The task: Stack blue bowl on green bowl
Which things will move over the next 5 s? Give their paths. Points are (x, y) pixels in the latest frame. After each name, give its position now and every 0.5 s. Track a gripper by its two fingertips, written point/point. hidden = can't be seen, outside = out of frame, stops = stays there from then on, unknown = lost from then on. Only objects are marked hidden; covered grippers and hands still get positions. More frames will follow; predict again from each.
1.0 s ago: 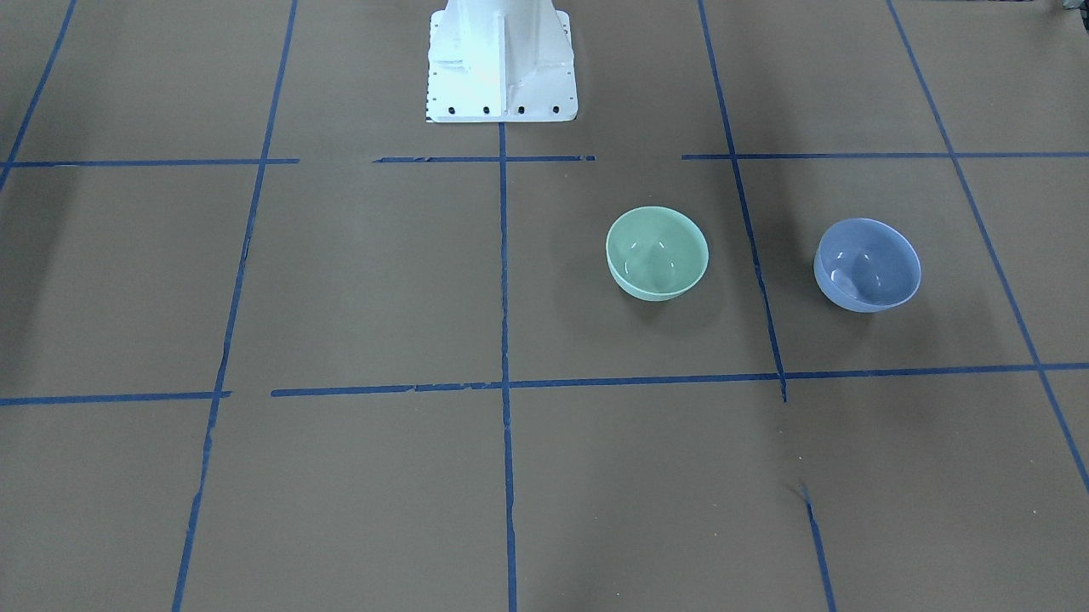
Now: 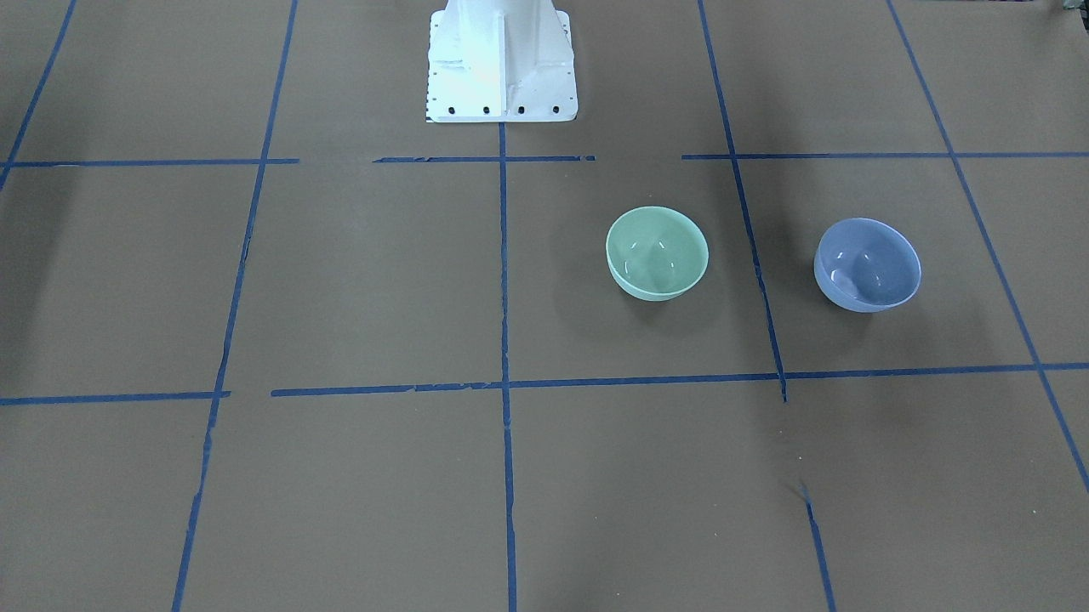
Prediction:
blue bowl: (866, 265) (866, 265) (866, 265) (866, 265) (866, 264) (865, 261) (864, 258) (834, 215) (759, 219) (677, 231) (666, 236)
robot's left gripper: outside outside (1046, 214)/(988, 211) (957, 232)/(904, 232) (947, 248)/(896, 250) (930, 253)/(899, 255) (907, 250)/(904, 250) (881, 211)/(879, 211) (812, 196)/(810, 196) (722, 214)/(720, 215) (701, 217)/(698, 217)

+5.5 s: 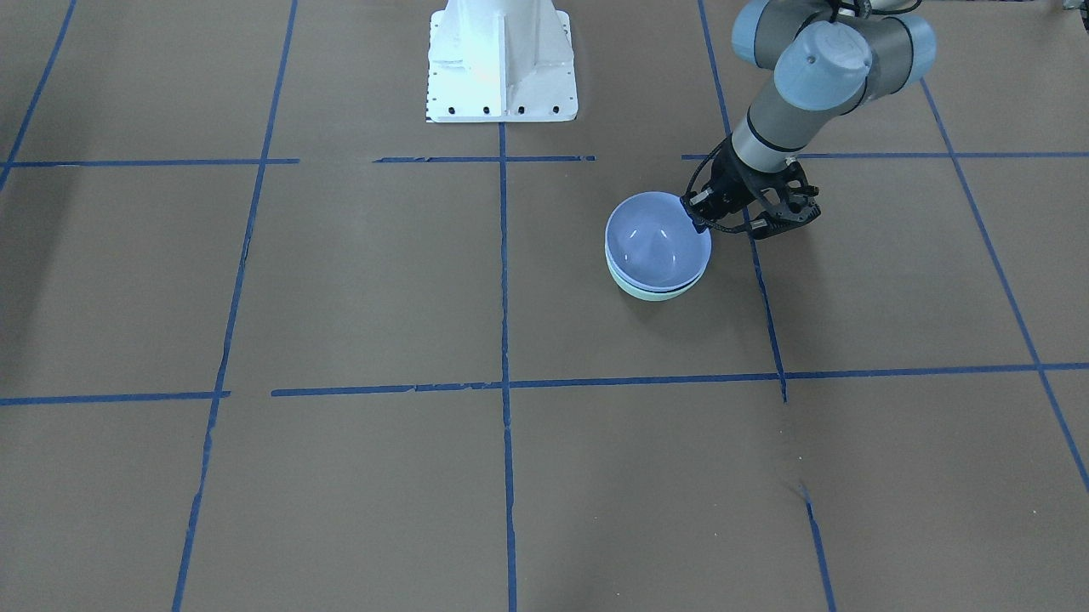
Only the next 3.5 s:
robot's left gripper: (702, 225)/(699, 226) (707, 229)/(694, 232) (728, 215)/(680, 226) (831, 222)/(773, 224) (1061, 215)/(989, 208) outside outside outside

